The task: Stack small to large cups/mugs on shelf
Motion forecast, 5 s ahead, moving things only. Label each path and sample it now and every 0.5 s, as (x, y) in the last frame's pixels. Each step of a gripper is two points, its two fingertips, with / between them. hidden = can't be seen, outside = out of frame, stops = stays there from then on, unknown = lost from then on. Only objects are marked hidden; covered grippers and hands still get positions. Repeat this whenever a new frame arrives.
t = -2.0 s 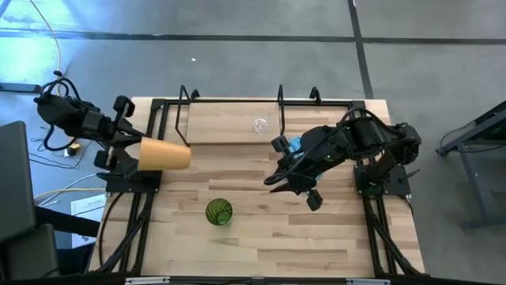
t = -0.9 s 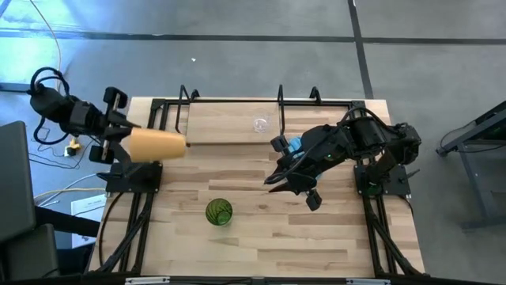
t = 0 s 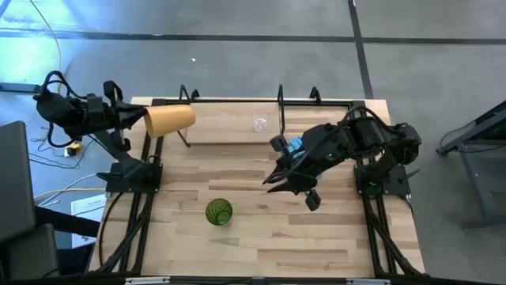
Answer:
orange plastic cup: (169, 120) (176, 122) (190, 115) (204, 107) (218, 100) (225, 100) (231, 99) (230, 106) (234, 111) stops
robot's left gripper: (151, 108)/(151, 108) (157, 111)/(157, 111) (165, 112)/(165, 112) (187, 101)/(187, 101) (208, 88)/(208, 88) (217, 90)/(217, 90) (224, 88)/(224, 88) (224, 95)/(224, 95) (228, 98)/(228, 98) stops
robot's right gripper: (267, 192)/(263, 185) (264, 188)/(261, 181) (260, 178)/(257, 171) (253, 129)/(252, 123) (258, 109)/(257, 103) (262, 104)/(261, 98) (263, 103)/(263, 97) (267, 105)/(266, 99) (268, 106)/(268, 100) stops

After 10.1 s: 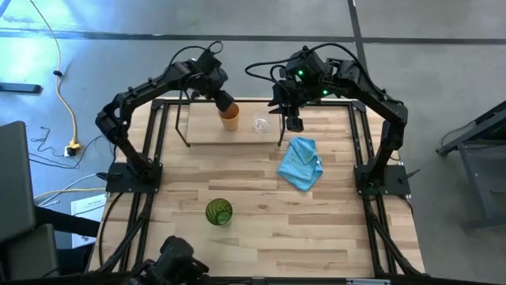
robot's left gripper: (224, 97)/(228, 100) (211, 105)/(214, 110) (209, 128)/(210, 134) (212, 157)/(210, 164) (213, 180)/(211, 187) (218, 187)/(217, 194) (222, 195)/(221, 202) (222, 197)/(220, 204) (222, 198)/(221, 205) (221, 199)/(220, 204) (218, 199)/(218, 199)

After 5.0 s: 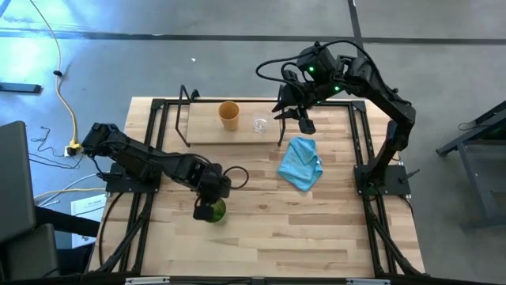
green patterned glass: (213, 211) (212, 188) (212, 165) (209, 143) (206, 133) (202, 125) (201, 116) stops
robot's left gripper: (218, 199)/(218, 199) (215, 177)/(215, 177) (214, 153)/(214, 153) (208, 131)/(208, 131) (201, 119)/(201, 119) (195, 111)/(195, 111) (196, 104)/(196, 104) stops

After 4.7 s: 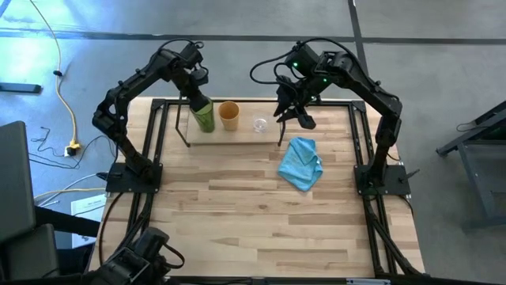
robot's left gripper: (199, 102)/(199, 102) (197, 100)/(197, 100) (195, 101)/(195, 101) (195, 102)/(196, 102) (195, 102)/(196, 103) (196, 100)/(198, 103) (194, 92)/(196, 95) (210, 82)/(211, 86) (215, 103)/(212, 108) (211, 121)/(207, 126) (213, 108)/(211, 114)
robot's right gripper: (277, 122)/(274, 117) (277, 123)/(274, 118) (277, 123)/(274, 118) (277, 123)/(274, 118) (277, 123)/(274, 118) (277, 123)/(274, 118) (277, 123)/(274, 118) (278, 122)/(275, 117) (302, 114)/(298, 109) (311, 98)/(307, 93) (320, 87)/(315, 82)

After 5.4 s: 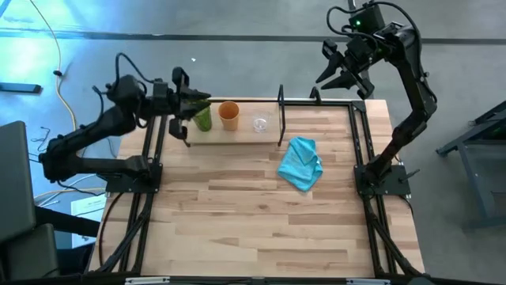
robot's left gripper: (210, 95)/(210, 101) (218, 111)/(219, 117) (204, 122)/(205, 128) (196, 124)/(197, 129) (202, 140)/(202, 141) (202, 151)/(202, 152) (191, 154)/(191, 154) (191, 157)/(191, 157) (197, 160)/(197, 160) (199, 165)/(199, 165) (199, 165)/(199, 165)
robot's right gripper: (320, 88)/(316, 82) (320, 88)/(316, 83) (320, 88)/(316, 83) (320, 88)/(315, 83) (319, 88)/(314, 83) (318, 88)/(314, 83) (318, 88)/(314, 83) (318, 88)/(314, 83) (317, 99)/(313, 95) (326, 121)/(322, 116) (345, 145)/(340, 140)

